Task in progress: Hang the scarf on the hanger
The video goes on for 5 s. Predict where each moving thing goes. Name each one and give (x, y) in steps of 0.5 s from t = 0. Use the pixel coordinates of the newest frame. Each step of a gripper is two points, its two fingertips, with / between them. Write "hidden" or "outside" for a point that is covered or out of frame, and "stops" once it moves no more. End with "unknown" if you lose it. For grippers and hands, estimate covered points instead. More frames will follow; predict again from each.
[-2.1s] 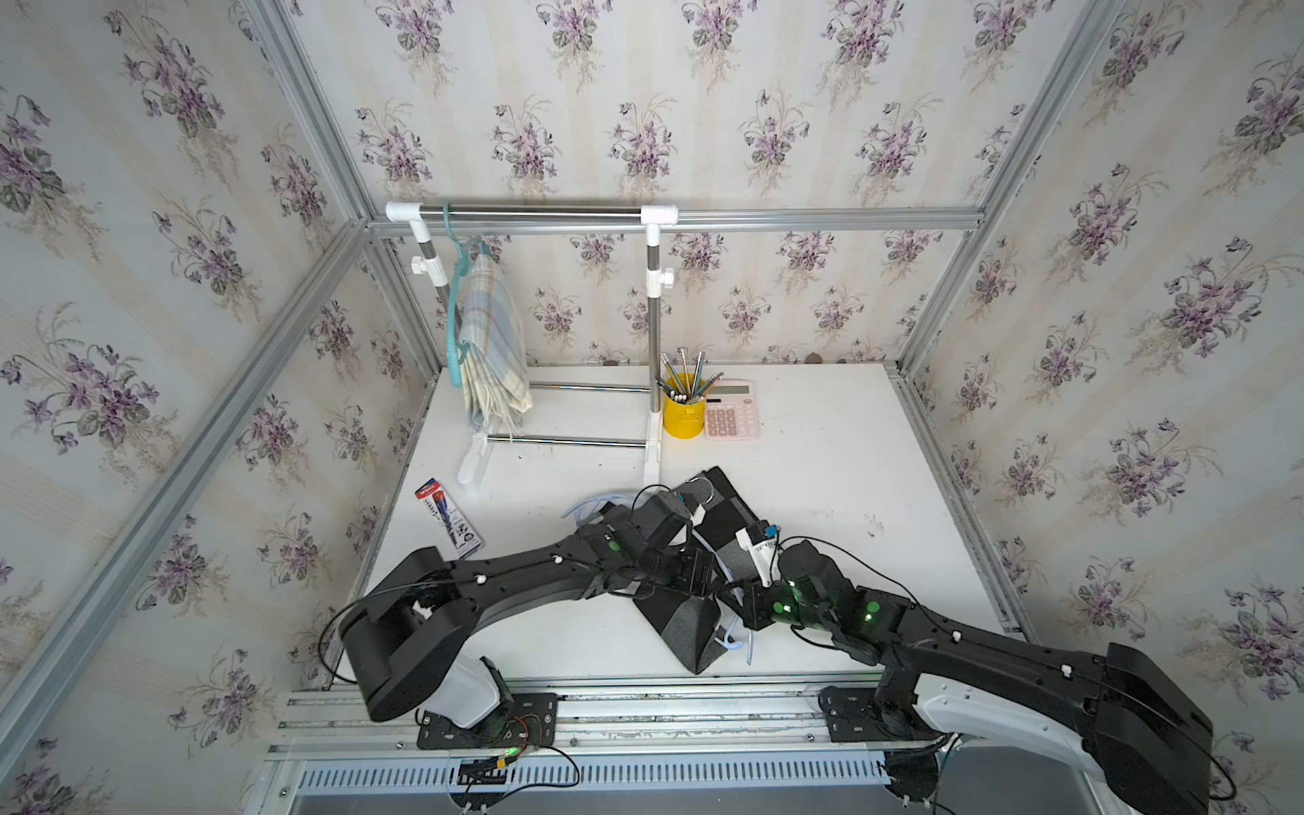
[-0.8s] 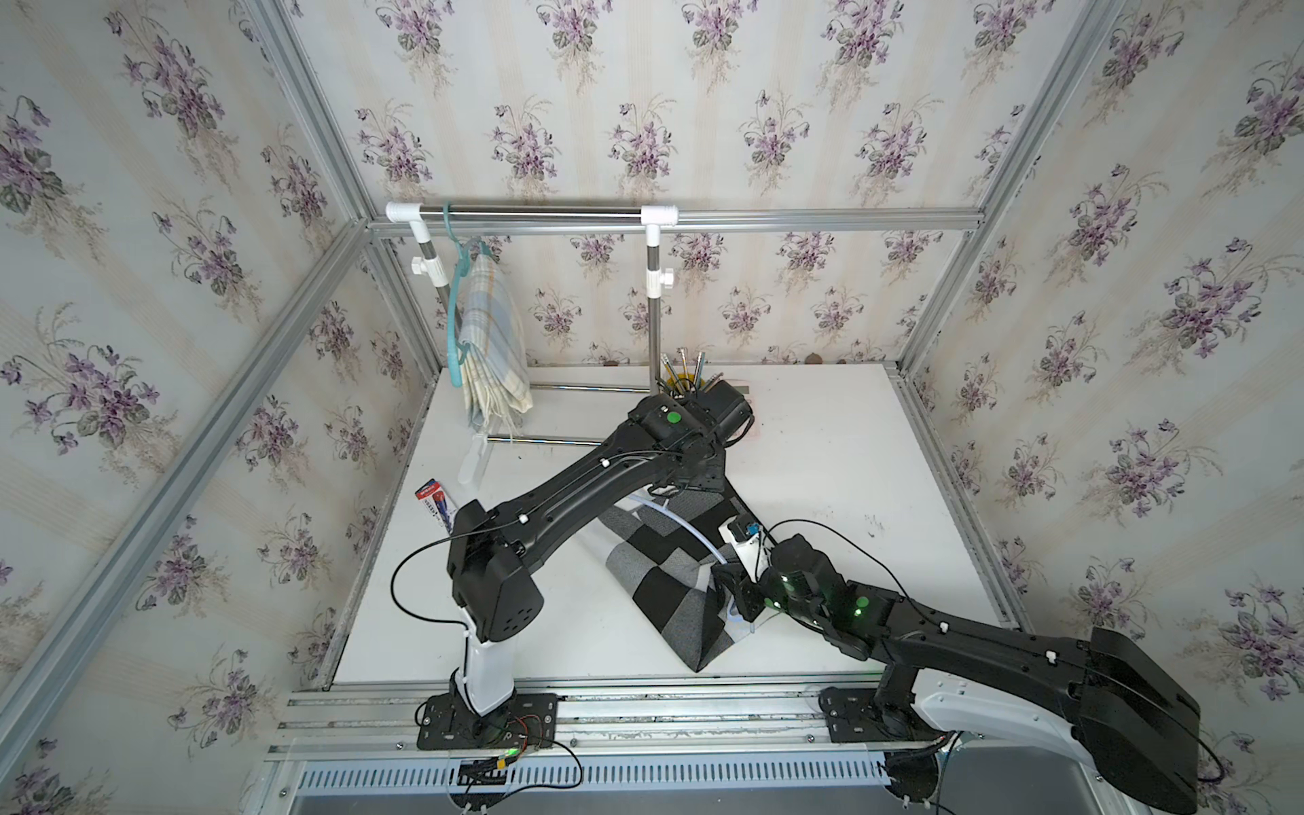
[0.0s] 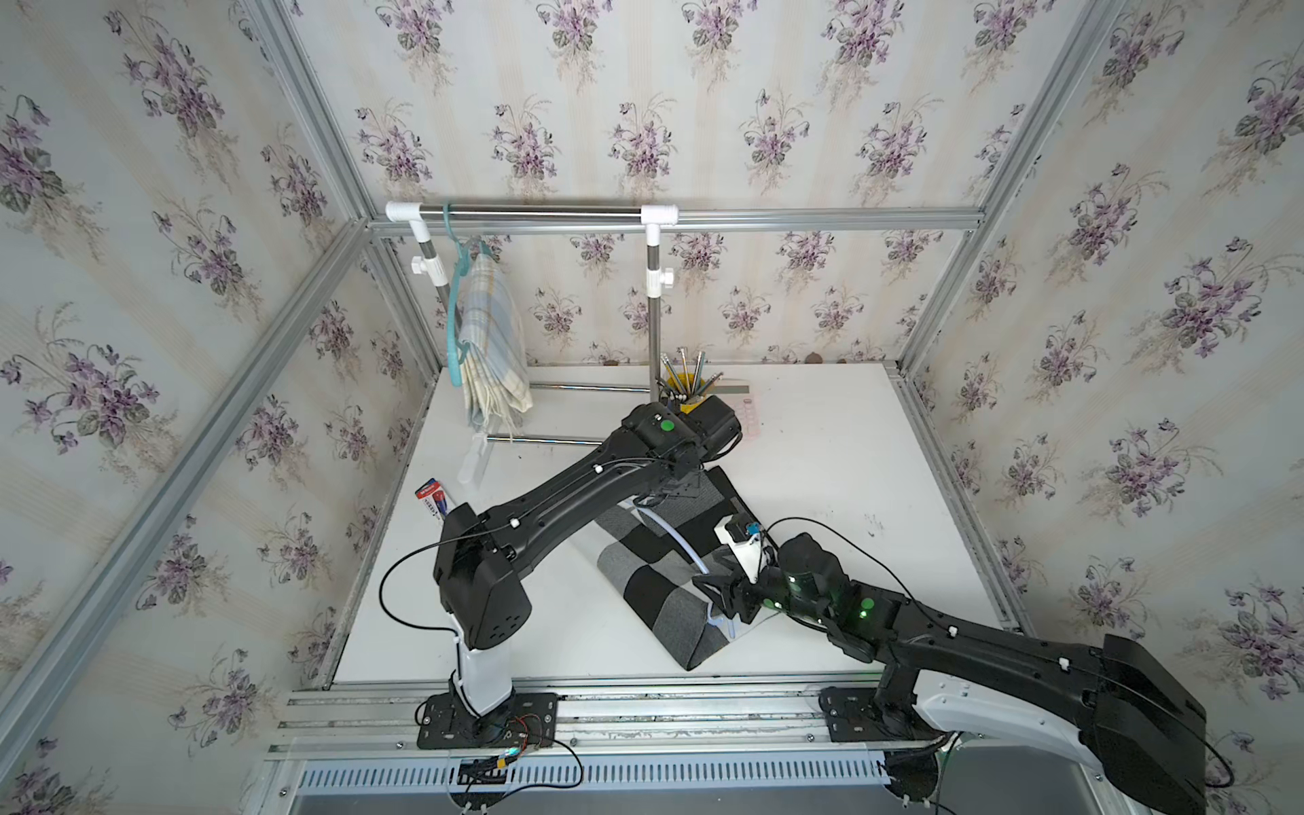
black and grey checked scarf: (685, 564) (683, 569) (695, 575) (699, 585) (694, 582) (693, 581) (688, 577) (683, 563) (678, 550) (664, 540) (664, 534)
light blue hanger: (660, 554) (644, 590) (629, 610) (617, 605) (616, 591) (615, 587) (608, 576) (615, 543) (621, 509) (613, 501) (611, 493)
robot's left gripper: (658, 481)/(661, 481) (636, 520)/(639, 520) (620, 543)/(622, 544) (605, 536)/(607, 537) (607, 518)/(609, 519) (607, 519)/(609, 520) (588, 512)/(590, 512) (579, 459)/(581, 459) (586, 431)/(588, 431) (583, 418)/(585, 418) (585, 406)/(587, 406)
robot's right gripper: (695, 579)/(714, 556) (700, 577)/(728, 548) (648, 582)/(678, 566) (640, 580)/(666, 570) (643, 578)/(662, 575) (640, 579)/(645, 580) (646, 559)/(646, 559) (716, 521)/(716, 521) (742, 551)/(742, 552) (744, 565)/(744, 566) (734, 577)/(735, 578)

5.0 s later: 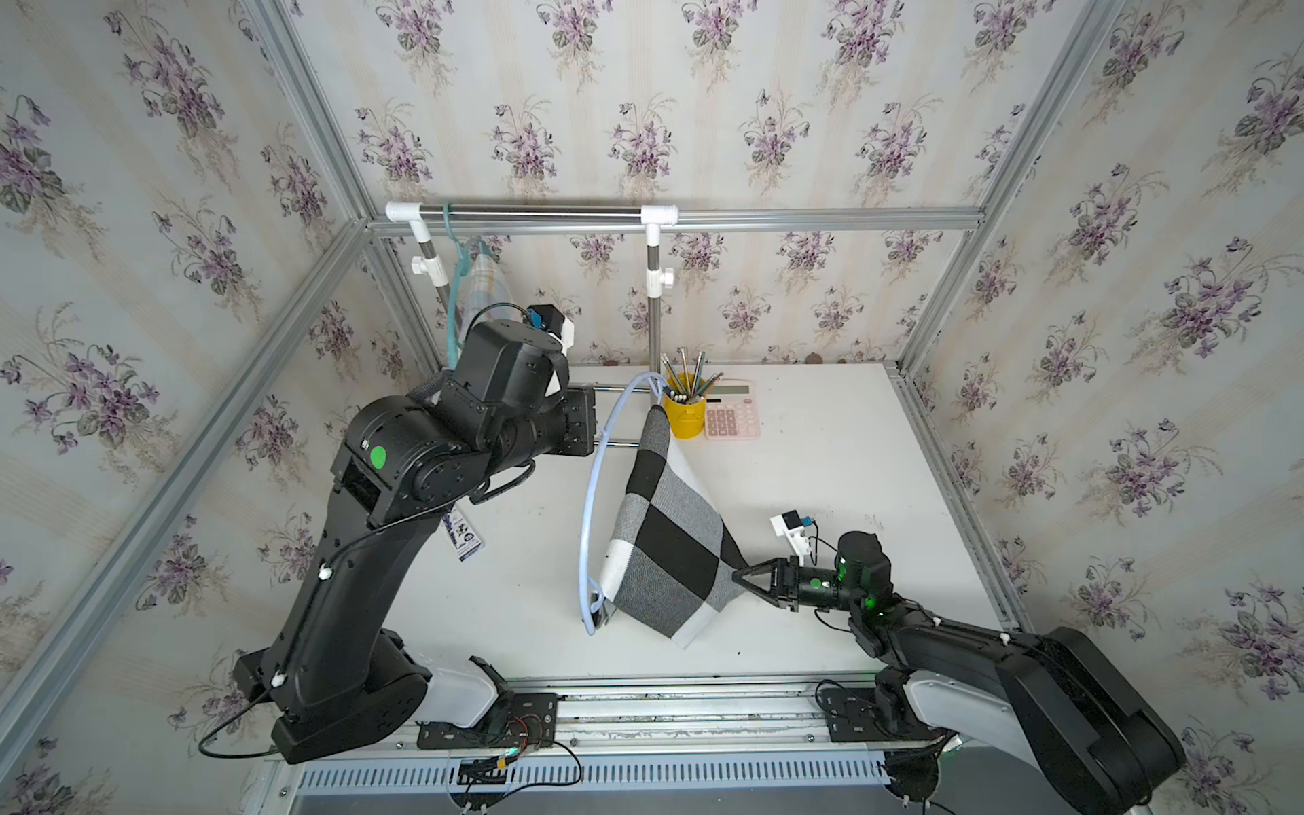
black and grey checked scarf: (664, 534) (618, 518) (640, 546) (607, 537) (619, 534) (619, 487) (590, 486) (588, 499) (580, 499) (568, 493) (569, 460)
light blue hanger: (611, 493) (608, 491) (612, 507) (598, 501) (599, 497) (600, 476) (580, 481) (573, 493) (569, 494) (571, 480) (575, 436)
robot's left gripper: (585, 406)/(587, 406) (599, 395)/(601, 395) (614, 419)/(615, 419) (587, 401)/(589, 401) (586, 403)/(588, 403) (580, 409)/(583, 409) (539, 433)/(588, 439) (548, 513)/(573, 516) (581, 518)/(585, 518) (581, 501)/(586, 501) (593, 436)/(598, 436)
robot's right gripper: (734, 577)/(735, 578) (715, 549)/(729, 549) (710, 509)/(723, 491) (700, 519)/(707, 488) (592, 550)/(594, 513) (567, 536)/(567, 535) (557, 551)/(559, 548) (553, 558)/(555, 556) (554, 559)/(555, 557) (558, 553)/(567, 529) (695, 506)/(705, 475)

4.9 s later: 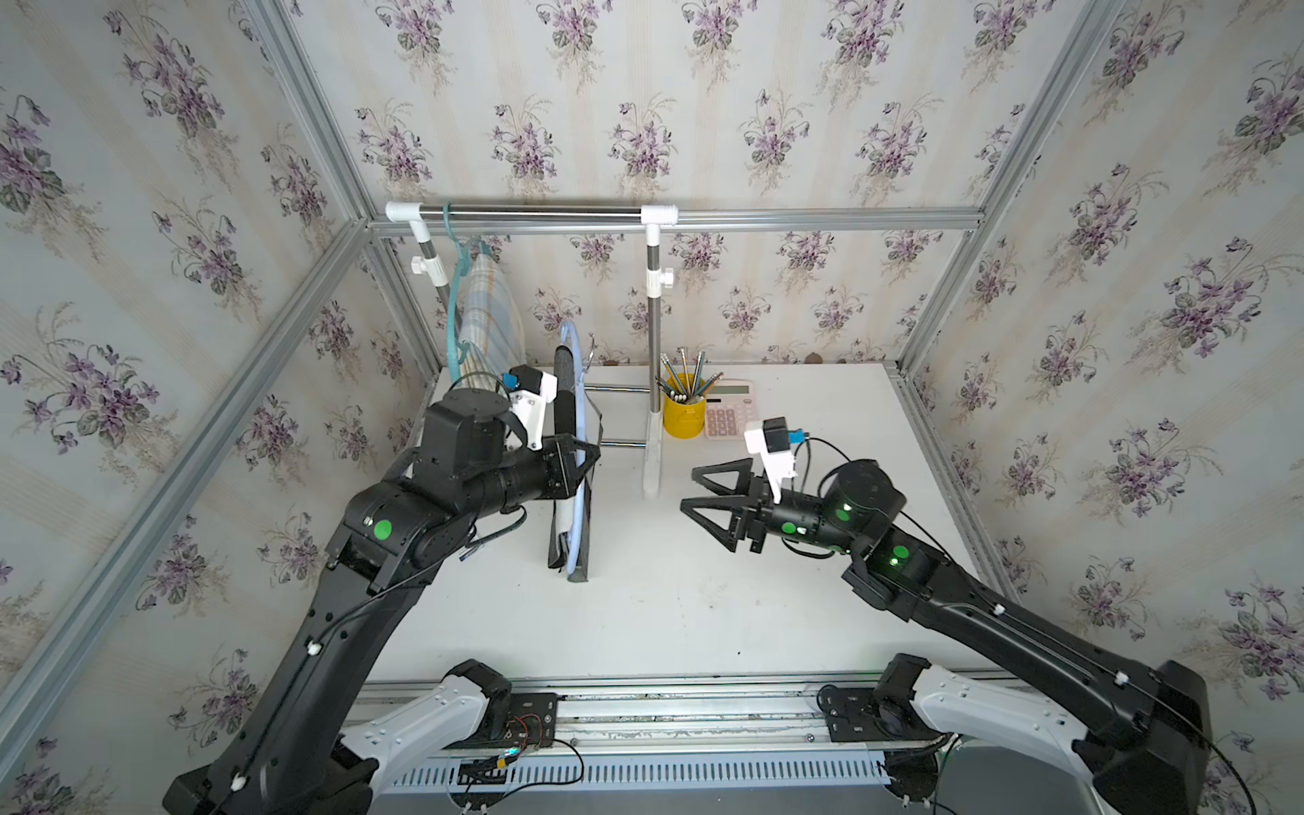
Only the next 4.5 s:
black and grey checked scarf: (570, 467) (558, 421) (552, 381) (562, 366) (560, 359) (585, 352) (556, 352) (570, 357) stops
light blue hanger: (577, 446) (564, 373) (556, 316) (560, 306) (562, 308) (579, 306) (558, 308) stops
robot's left gripper: (592, 449)/(597, 449) (580, 340)/(582, 337) (565, 271)/(566, 268) (570, 286)/(571, 282) (569, 310)/(578, 291) (482, 436)/(525, 422) (462, 525)/(507, 511) (484, 485)/(528, 480) (490, 474)/(534, 472) (491, 474)/(535, 472)
robot's right gripper: (682, 506)/(692, 476) (714, 524)/(725, 493) (709, 528)/(723, 499) (711, 525)/(724, 497) (710, 524)/(726, 494) (753, 492)/(801, 480) (823, 493)/(878, 498) (841, 461)/(893, 470) stops

